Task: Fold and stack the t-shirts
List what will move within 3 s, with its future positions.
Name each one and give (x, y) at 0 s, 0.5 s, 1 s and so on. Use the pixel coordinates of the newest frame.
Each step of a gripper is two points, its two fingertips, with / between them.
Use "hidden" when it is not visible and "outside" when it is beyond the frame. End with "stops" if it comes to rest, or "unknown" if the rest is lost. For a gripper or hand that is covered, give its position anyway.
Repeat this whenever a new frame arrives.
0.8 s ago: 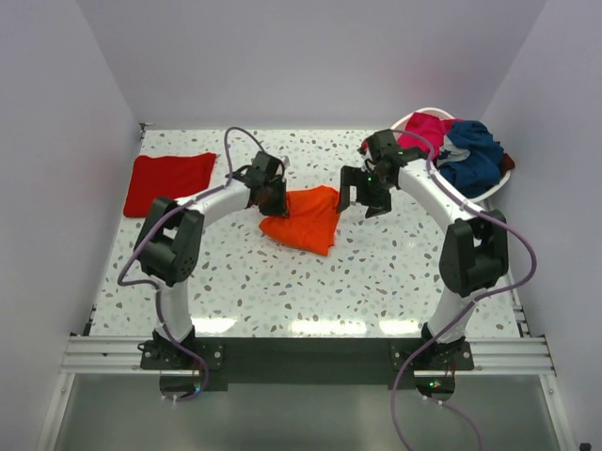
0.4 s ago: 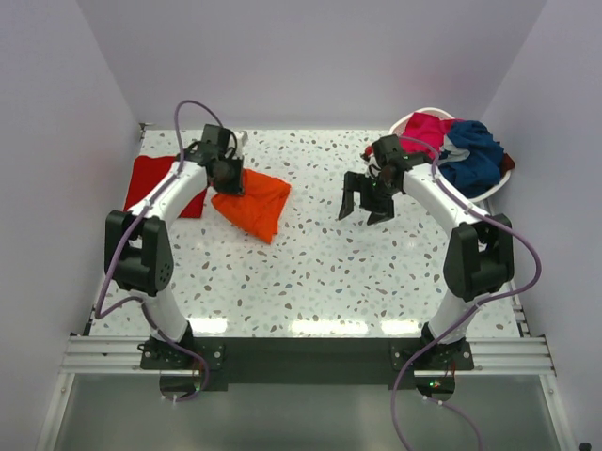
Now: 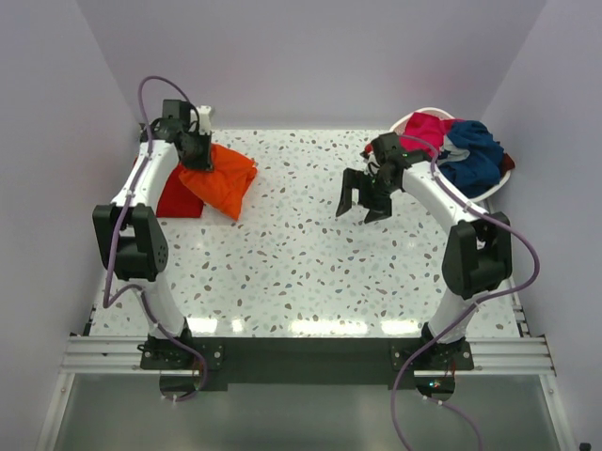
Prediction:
folded orange t-shirt: (218, 179) (178, 171) (173, 174) (169, 187) stops
robot's left gripper: (211, 168)/(212, 168) (167, 162)/(168, 161) (160, 166)/(161, 166) (118, 170)/(149, 161) (169, 168)/(202, 161) (214, 194)/(246, 191) (213, 191)/(245, 188)
robot's right gripper: (338, 215)/(364, 221) (337, 213)/(363, 221) (337, 213)/(363, 220) (336, 211)/(363, 219) (335, 204)/(361, 211) (338, 202)/(364, 208) (337, 199)/(363, 206)

